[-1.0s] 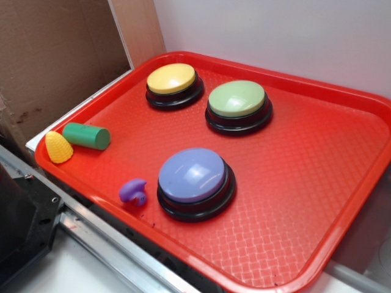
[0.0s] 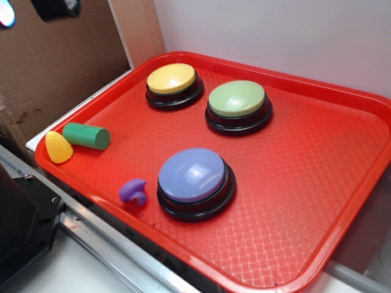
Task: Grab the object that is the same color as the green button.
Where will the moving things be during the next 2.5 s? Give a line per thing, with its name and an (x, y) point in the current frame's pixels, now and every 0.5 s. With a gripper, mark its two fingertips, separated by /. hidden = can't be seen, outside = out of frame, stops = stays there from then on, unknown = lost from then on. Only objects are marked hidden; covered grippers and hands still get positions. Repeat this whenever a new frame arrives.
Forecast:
robot's right gripper: (10, 25)/(62, 16) (38, 73)/(90, 49) (71, 118)/(114, 94) (83, 149)/(120, 127) (91, 152)/(117, 134) (88, 140)/(118, 125)

